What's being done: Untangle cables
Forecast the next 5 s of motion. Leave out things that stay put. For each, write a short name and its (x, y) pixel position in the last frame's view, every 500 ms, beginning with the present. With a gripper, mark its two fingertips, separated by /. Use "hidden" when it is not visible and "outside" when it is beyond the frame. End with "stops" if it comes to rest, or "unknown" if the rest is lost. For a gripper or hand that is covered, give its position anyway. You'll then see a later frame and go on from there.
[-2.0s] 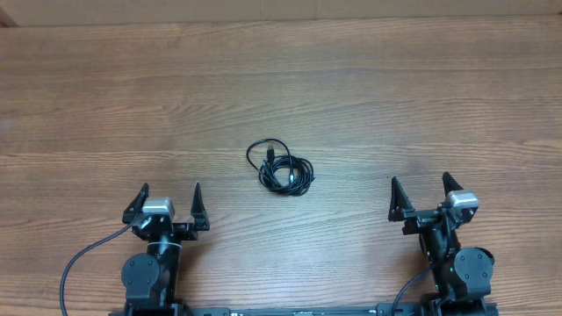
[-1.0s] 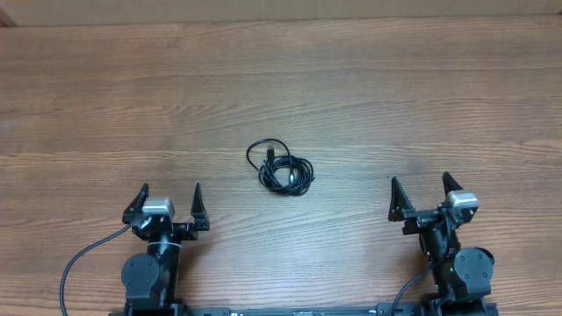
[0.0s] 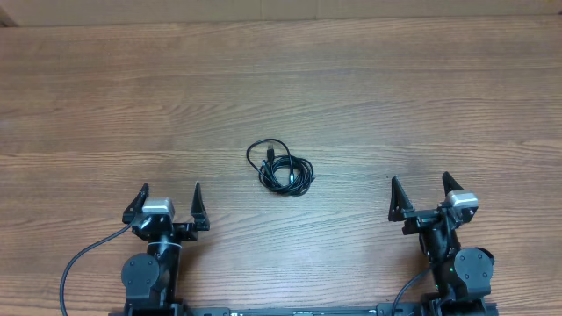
robot's left gripper: (149, 186)/(197, 185) (150, 186)/(196, 185) (155, 196)/(200, 193) (169, 178)/(212, 176) (178, 168)/(218, 159) (237, 153)/(276, 156) (278, 158)/(309, 174) (292, 181)/(309, 192) (292, 184)/(303, 190) (297, 186)/(298, 186) (338, 105)/(338, 105)
robot's right gripper: (396, 179)/(442, 174) (397, 178)/(442, 174) (397, 181)/(439, 182) (395, 172)/(439, 176) (389, 164)/(433, 171) (383, 156)/(425, 162) (383, 156)/(425, 162) (383, 156)/(425, 162) (383, 157)/(425, 163) (383, 157)/(425, 163) (374, 144)/(414, 147)

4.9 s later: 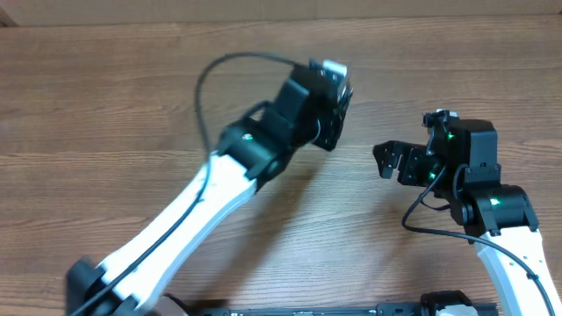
short black cable: hidden (336, 107) (341, 125) (332, 125) (323, 125) (341, 132) (339, 134) (337, 138) (335, 142) (335, 141) (339, 140)
black USB cable: hidden (336, 107) (332, 135) (325, 133) (319, 132) (336, 139) (334, 140) stops
thin black cable: hidden (336, 107) (345, 118) (335, 118) (325, 117) (343, 126) (339, 129) (337, 132) (335, 135) (336, 134) (341, 134)
robot's left gripper: (335, 113)/(335, 113) (334, 121)/(334, 121) (341, 126)/(341, 126) (332, 122)/(332, 122) (325, 112)/(325, 112) (349, 127)/(349, 127) (345, 130)/(346, 130) (334, 123)/(334, 123) (340, 130)/(340, 130) (340, 132)/(340, 132) (345, 135)/(345, 135)
robot's right gripper: (377, 150)/(418, 155) (355, 135)/(385, 132) (351, 121)/(374, 115) (388, 119)/(389, 120) (346, 126)/(363, 119) (350, 115)/(362, 108) (368, 118)/(368, 118) (350, 123)/(371, 121) (345, 116)/(348, 114) (344, 115)/(347, 112) (342, 117)/(343, 116)

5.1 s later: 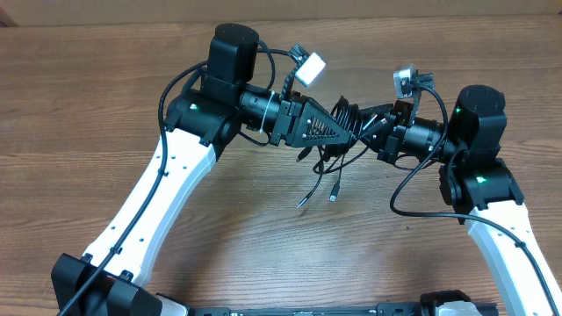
short black cable: (340, 140) (324, 150) (278, 147) (317, 144) (332, 151) (300, 157) (327, 149) (330, 149) (230, 137) (290, 161) (350, 184)
black USB cable: (335, 144) (319, 152) (267, 147) (310, 146) (326, 153) (294, 158) (322, 151) (323, 150) (220, 137) (278, 157) (337, 177)
thin black cable: (342, 134) (323, 146) (276, 142) (319, 140) (334, 148) (298, 154) (328, 146) (332, 147) (225, 128) (289, 158) (353, 189)
robot's left gripper: (347, 137)/(347, 137) (287, 137)/(287, 137) (285, 121)/(285, 121) (328, 127)/(328, 127) (347, 138)/(347, 138) (257, 123)/(257, 123) (320, 127)/(320, 127) (322, 129)/(322, 129) (235, 106)/(235, 106) (255, 125)/(279, 128) (290, 156)/(319, 160)
robot's right gripper: (342, 117)/(342, 117) (385, 131)/(385, 131) (367, 134)/(382, 137) (353, 138)/(367, 139) (362, 136)/(363, 136) (390, 143)/(390, 143) (356, 136)/(366, 137) (367, 146)/(368, 146) (418, 144)/(418, 144) (386, 146)/(395, 149) (387, 163)/(409, 169)

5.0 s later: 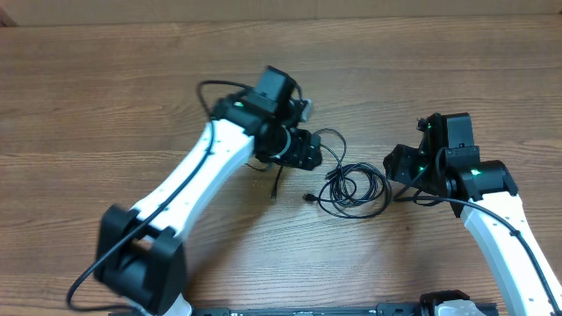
short black cable: (350, 184) (350, 184) (350, 184) (358, 179) (370, 172) (357, 165) (335, 169) (307, 190) (307, 190) (311, 185) (303, 156)
black USB cable: (337, 177) (337, 177) (337, 177) (350, 175) (367, 171) (353, 165) (331, 168) (311, 184) (311, 184) (313, 180) (305, 154)
thin black cable: (353, 189) (353, 189) (353, 189) (360, 182) (370, 173) (361, 165) (338, 170) (304, 194) (304, 194) (306, 190) (299, 157)
robot's left gripper: (290, 156)/(319, 160) (327, 158)/(349, 163) (334, 169)/(352, 174) (354, 150)/(354, 150) (370, 137)/(371, 137) (249, 99)/(249, 99) (280, 111)/(307, 116) (271, 160)/(298, 166) (281, 175)/(302, 186) (290, 177)/(290, 178) (290, 126)/(290, 126)
robot's right gripper: (387, 163)/(409, 169) (394, 162)/(418, 170) (394, 162)/(418, 170) (385, 158)/(415, 167) (391, 159)/(391, 159) (407, 162)/(410, 163) (347, 150)/(350, 149) (372, 174)/(386, 174) (381, 172)/(396, 174) (380, 168)/(396, 170) (383, 149)/(401, 150)

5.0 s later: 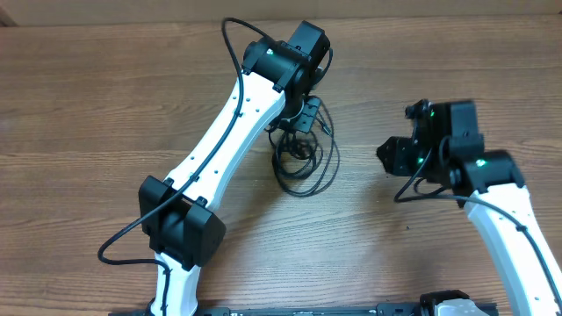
short black cable: (303, 156) (270, 170) (320, 141) (318, 134) (321, 137) (323, 137) (292, 165) (292, 165) (292, 165) (287, 139) (291, 111)
black USB cable: (305, 154) (270, 172) (317, 131) (298, 115) (267, 109) (256, 109) (221, 157) (221, 157) (221, 157) (226, 152) (241, 147)
thin black cable: (299, 157) (269, 168) (318, 144) (322, 143) (335, 149) (342, 148) (291, 168) (291, 168) (291, 168) (286, 141) (289, 114)
robot's left gripper: (290, 126)/(290, 126) (276, 121)/(276, 121) (301, 88)/(301, 88) (206, 69)/(206, 69) (122, 52)/(123, 52) (72, 56)/(73, 55) (147, 76)/(170, 67) (229, 116)/(260, 117) (263, 149)/(286, 148) (306, 74)/(306, 74) (328, 53)/(328, 53)
robot's right gripper: (383, 149)/(401, 150) (349, 147)/(373, 145) (322, 147)/(341, 143) (387, 138)/(394, 140) (409, 144)/(409, 144) (417, 143)/(423, 145) (349, 145)/(354, 145) (372, 151)/(390, 151) (380, 149)/(399, 150) (369, 141)/(394, 143) (332, 109)/(350, 105)

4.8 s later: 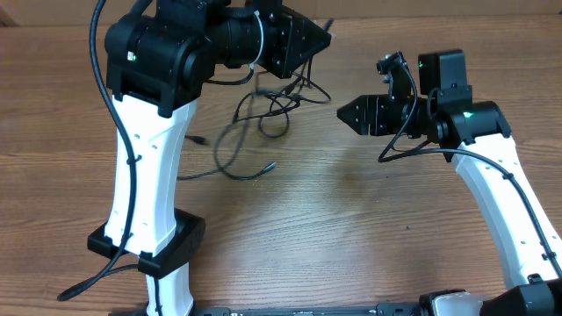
short black cable: (279, 103) (308, 124) (349, 147) (398, 171) (393, 183) (393, 183) (393, 187) (443, 150) (492, 114) (541, 77) (513, 109)
black USB cable: (234, 144) (252, 151) (299, 153) (360, 152) (360, 154) (360, 154) (363, 154) (358, 150) (354, 147) (350, 143) (350, 143)
thin black cable: (278, 104) (304, 130) (345, 150) (393, 168) (389, 173) (389, 173) (388, 174) (375, 170) (361, 166) (348, 162) (348, 162)
robot's left gripper: (328, 40)/(329, 40) (347, 66)/(347, 66) (298, 70)/(315, 77) (293, 75)/(312, 81) (254, 65)/(281, 70) (183, 159)/(221, 153) (174, 174)/(221, 152) stops
robot's right gripper: (340, 113)/(361, 111) (333, 97)/(346, 93) (405, 70)/(405, 70) (417, 74)/(430, 73) (374, 135)/(404, 132) (366, 151)/(400, 148) (369, 181)/(369, 181) (365, 23)/(365, 23) outside outside outside

